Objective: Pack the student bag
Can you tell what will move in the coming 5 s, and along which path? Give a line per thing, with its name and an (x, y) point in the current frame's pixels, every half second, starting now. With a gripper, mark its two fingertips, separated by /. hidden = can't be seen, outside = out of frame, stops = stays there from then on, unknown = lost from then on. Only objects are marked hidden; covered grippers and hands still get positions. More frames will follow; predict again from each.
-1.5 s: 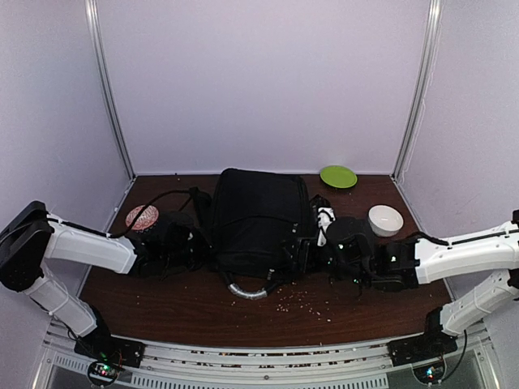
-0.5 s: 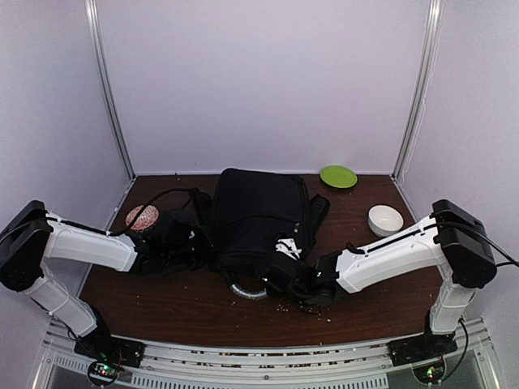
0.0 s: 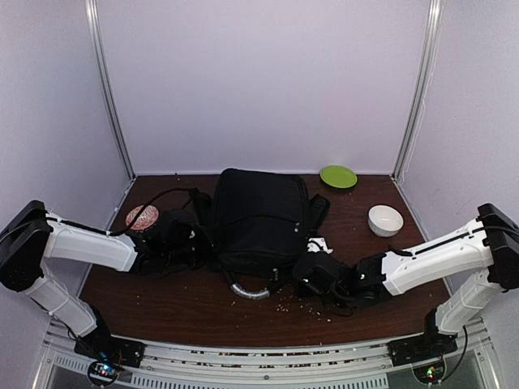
robot's right gripper: (290, 274)/(306, 273) (266, 279)/(281, 278) (266, 277)/(279, 278) (267, 274)/(279, 277) (268, 272)/(276, 274) (272, 272)/(276, 273) (274, 271)/(276, 272) (277, 272)/(277, 272) (293, 275)/(293, 275) (305, 273)/(306, 273) (310, 272)/(310, 272)

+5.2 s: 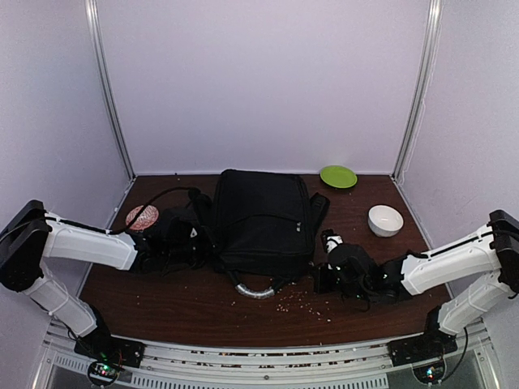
black backpack: (262, 224) (262, 226) (259, 227) (252, 231) stops
robot's left gripper: (224, 246)/(224, 246) (223, 247)/(223, 247) (219, 250)/(220, 250) (202, 249)/(202, 248) (203, 252)/(203, 251) (202, 250)/(203, 250) (202, 250)/(203, 250) (202, 250)/(203, 250) (202, 251)/(203, 250) (198, 247)/(199, 246) (172, 250)/(191, 243)
robot's right gripper: (313, 270)/(313, 270) (320, 265)/(320, 265) (319, 258)/(320, 258) (299, 273)/(299, 273) (294, 280)/(294, 280) (301, 272)/(301, 272) (303, 265)/(303, 265) (302, 259)/(302, 259) (298, 257)/(304, 257) (297, 247)/(319, 250) (299, 222)/(317, 234)

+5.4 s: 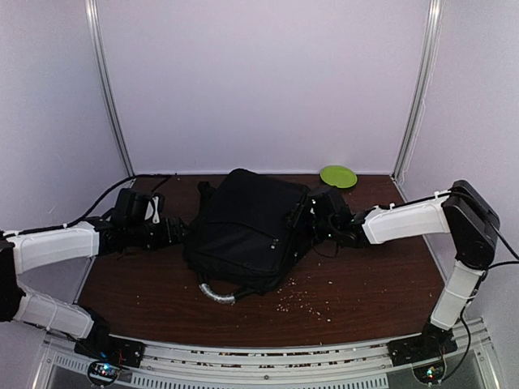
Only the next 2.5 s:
black backpack: (251, 232) (252, 226) (254, 220) (256, 220) (255, 220) (250, 219)
robot's left gripper: (171, 238)/(191, 232) (188, 229)/(197, 226) (192, 208)/(206, 205) (183, 259)/(209, 253) (210, 254)/(234, 240) (198, 233)/(198, 233)
robot's right gripper: (286, 217)/(301, 227) (269, 219)/(276, 223) (285, 220)/(302, 230) (303, 213)/(318, 223) (320, 217)/(335, 228) (331, 235)/(346, 244)

